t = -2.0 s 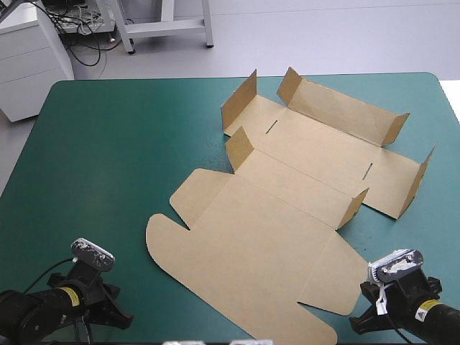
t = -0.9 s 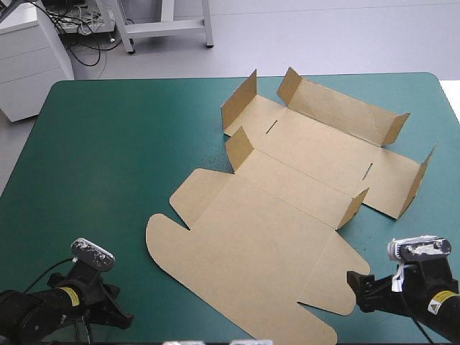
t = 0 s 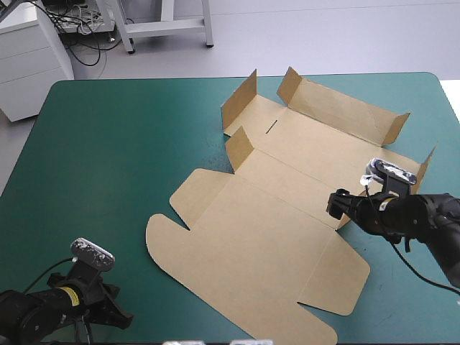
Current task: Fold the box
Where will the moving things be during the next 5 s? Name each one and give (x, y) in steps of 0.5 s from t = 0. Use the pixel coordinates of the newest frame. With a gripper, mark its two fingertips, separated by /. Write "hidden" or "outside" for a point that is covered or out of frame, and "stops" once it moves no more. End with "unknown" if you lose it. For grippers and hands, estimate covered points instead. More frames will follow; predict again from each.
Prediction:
brown cardboard box: (291, 204) (291, 204) (291, 204) (293, 208) (314, 209) (318, 196) (295, 194) (266, 202) (248, 212) (246, 213) (246, 217)
left gripper: (115, 290)/(126, 316) (115, 290)/(126, 316) (115, 290)/(126, 316) (115, 290)/(126, 316) (115, 290)/(126, 316) (115, 290)/(126, 316) (114, 274)/(125, 304) (111, 248)/(122, 286) (103, 236)/(114, 279) stops
right gripper: (331, 213)/(339, 199) (329, 202)/(342, 192) (344, 207)/(348, 202) (350, 209)/(353, 204) (349, 178)/(352, 172) (333, 138)/(336, 133) (299, 126)/(301, 121) (260, 131)/(262, 126) (238, 146)/(238, 141) (240, 146)/(245, 137) (266, 148)/(298, 116)

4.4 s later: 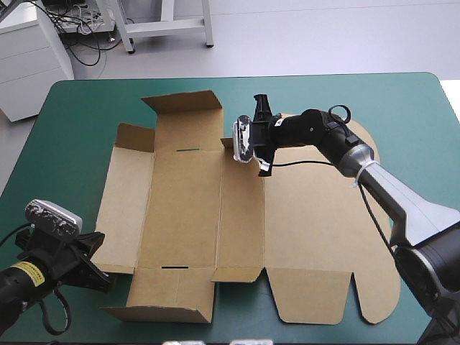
brown cardboard box: (246, 213) (246, 216) (247, 220) stops
left gripper: (103, 235)/(114, 279) (102, 233)/(114, 277) (102, 230)/(114, 275) (102, 224)/(116, 267) (104, 213)/(120, 250) (105, 202)/(123, 233) (96, 186)/(111, 209) (68, 163)/(72, 175) (71, 185)/(62, 190) (123, 205)/(101, 217) (132, 218)/(110, 227)
right gripper: (236, 146)/(236, 141) (261, 148)/(288, 120) (287, 149)/(340, 99) (314, 168)/(379, 108) (343, 214)/(396, 164) (372, 260)/(414, 221) (388, 288)/(422, 256) (386, 290)/(417, 257) stops

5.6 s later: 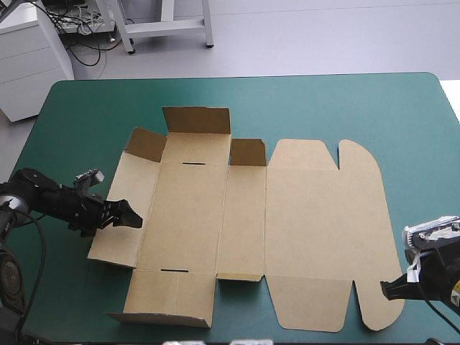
brown cardboard box: (247, 222) (248, 222) (253, 221) (266, 202) (278, 183) (276, 199) (271, 222) (262, 231) (253, 239) (250, 241) (250, 241)
left gripper: (142, 223)/(118, 231) (142, 227)/(130, 232) (138, 233)/(135, 235) (146, 197)/(147, 203) (153, 160)/(158, 172) (178, 159)/(182, 168) (206, 163)/(208, 170) (203, 173)/(204, 179) (196, 184)/(196, 189) (194, 188)/(194, 193) (194, 188)/(194, 193)
right gripper: (383, 289)/(415, 255) (383, 289)/(415, 255) (382, 290)/(413, 256) (382, 290)/(413, 256) (382, 290)/(413, 256) (382, 290)/(413, 256) (382, 290)/(413, 256) (383, 286)/(411, 251) (385, 282)/(408, 245) (416, 258)/(422, 211) (412, 208)/(408, 165)

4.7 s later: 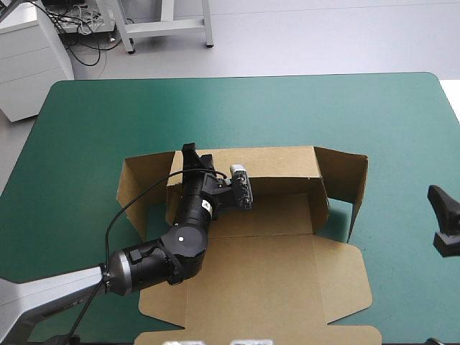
brown cardboard box: (250, 241) (250, 241) (250, 242) (250, 242) (249, 243) (247, 243) (246, 244) (243, 246) stops
right gripper: (437, 242)/(432, 190) (389, 178)/(386, 144) (354, 129)/(354, 111) (356, 130)/(357, 123) (350, 153)/(351, 147) (345, 176)/(345, 171) (338, 198)/(338, 192) (322, 207)/(322, 202) (314, 216)/(313, 210) (297, 212)/(297, 206) (302, 203)/(314, 197)

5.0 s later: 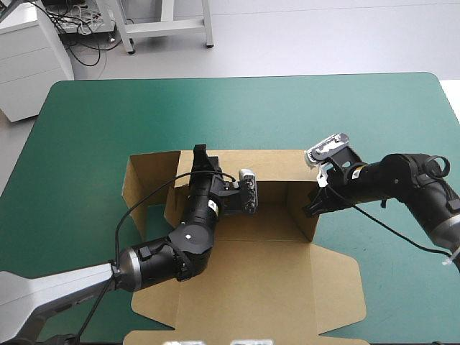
brown cardboard box: (241, 247) (242, 247) (244, 249) (245, 250) (245, 250) (250, 245) (258, 239) (265, 232) (263, 228) (258, 224) (255, 223)
left gripper: (203, 189)/(203, 194) (203, 173)/(205, 210) (231, 181)/(231, 233) (239, 161)/(255, 258) (188, 113)/(219, 189) (141, 112)/(170, 173) (104, 133)/(126, 196) (68, 155)/(82, 219) (63, 165)/(75, 227) (70, 170)/(82, 228) (74, 172)/(86, 228)
right gripper: (302, 203)/(315, 196) (305, 200)/(311, 197) (305, 199)/(312, 195) (305, 198)/(312, 195) (305, 198)/(312, 195) (307, 184)/(314, 181) (310, 164)/(316, 162) (313, 143)/(319, 142) (310, 135)/(322, 135) (304, 133)/(325, 132) (302, 134)/(332, 134)

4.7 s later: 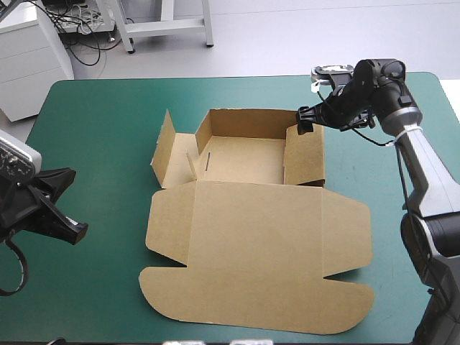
brown cardboard box: (255, 223) (255, 223) (255, 223) (256, 222) (262, 219) (284, 212) (302, 188) (319, 162) (321, 160) (322, 159) (316, 161)
left gripper: (74, 172)/(86, 229) (73, 172)/(86, 228) (73, 171)/(86, 228) (73, 171)/(86, 228) (74, 172)/(86, 228) (75, 173)/(87, 228) (75, 172)/(89, 224) (80, 169)/(95, 217) (92, 163)/(101, 194) (103, 157)/(106, 171) (121, 155)/(120, 160)
right gripper: (302, 132)/(327, 131) (303, 137)/(337, 137) (304, 143)/(346, 143) (311, 150)/(334, 149) (317, 151)/(326, 150) (326, 133)/(333, 131) (362, 104)/(371, 102) (403, 75)/(414, 73) (414, 76)/(426, 74) (426, 76)/(438, 76) (425, 78)/(437, 77)

